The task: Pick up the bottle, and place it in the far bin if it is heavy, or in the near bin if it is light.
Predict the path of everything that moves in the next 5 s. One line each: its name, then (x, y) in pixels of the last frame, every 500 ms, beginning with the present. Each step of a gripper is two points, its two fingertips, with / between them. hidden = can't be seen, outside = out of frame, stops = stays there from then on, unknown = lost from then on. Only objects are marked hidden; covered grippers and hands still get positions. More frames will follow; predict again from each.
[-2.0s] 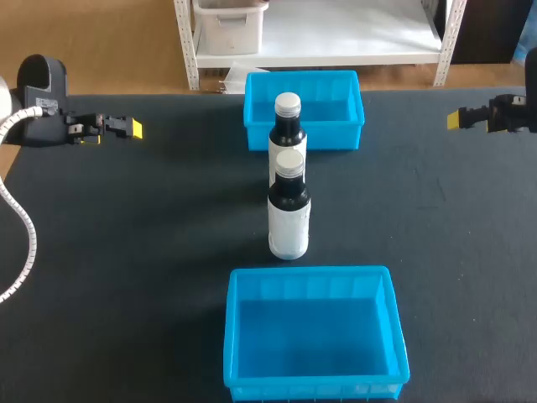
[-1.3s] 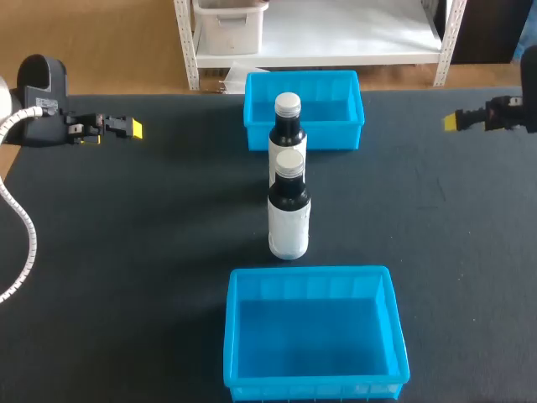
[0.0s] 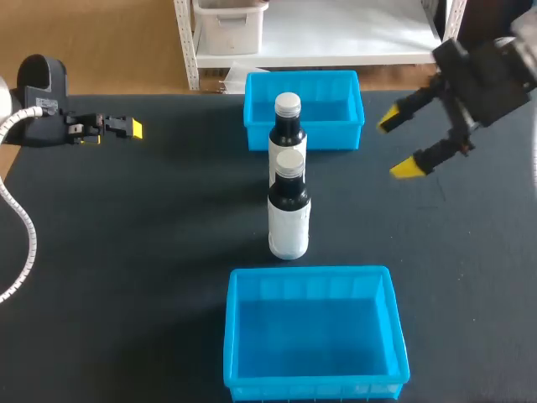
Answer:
dark bottle with white label and cap: (289, 207) (289, 207) (289, 207) (289, 207) (289, 207) (290, 208) (321, 188) (373, 164) (366, 174) (335, 215) (298, 264)
robot's right gripper: (394, 171)/(382, 130) (340, 192)/(334, 153) (308, 201)/(307, 164) (281, 202)/(280, 166) (280, 200)/(279, 172) (279, 192)/(279, 176) (310, 171)/(310, 155) (364, 146)/(366, 129) (366, 149)/(365, 129) (300, 226)/(293, 200) (265, 284)/(253, 259)

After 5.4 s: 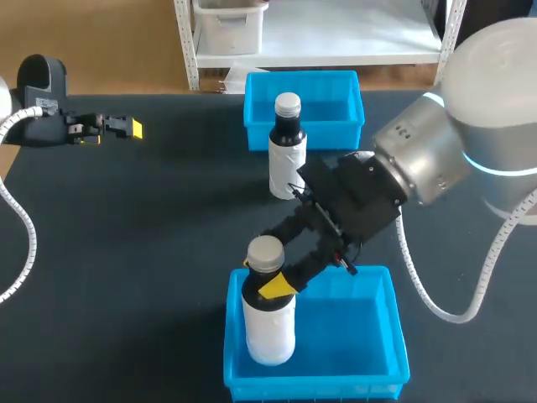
dark bottle with white label and cap: (288, 148) (288, 148) (288, 148) (288, 148) (288, 148) (288, 148) (288, 148) (288, 148) (288, 148) (288, 147) (298, 136)
robot's right gripper: (260, 292)/(248, 268) (265, 293)/(254, 271) (283, 299)/(259, 254) (357, 227)/(344, 186) (353, 167)/(347, 130) (327, 136)/(322, 103) (299, 134)/(293, 104) (286, 137)/(282, 108) (282, 136)/(277, 111) (280, 130)/(278, 116) (285, 119)/(282, 105)

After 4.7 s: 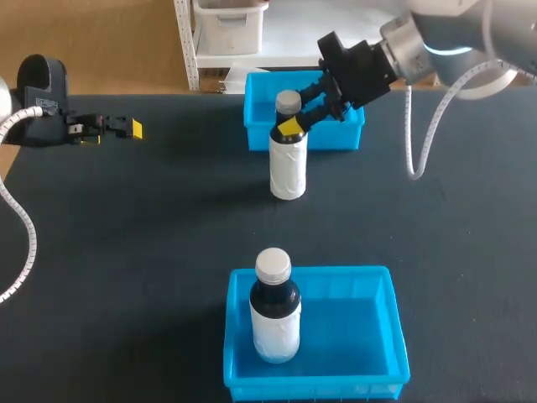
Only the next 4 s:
dark bottle with white label and cap: (289, 147) (305, 129) (342, 111) (359, 81) (354, 46) (311, 52) (284, 68) (277, 81) (278, 87)
robot's right gripper: (280, 130)/(278, 116) (293, 111)/(290, 97) (335, 93)/(333, 79) (372, 60)/(373, 46) (346, 23)/(347, 8) (299, 32)/(300, 17) (274, 51)/(275, 38) (266, 66)/(268, 52) (269, 75)/(271, 62)

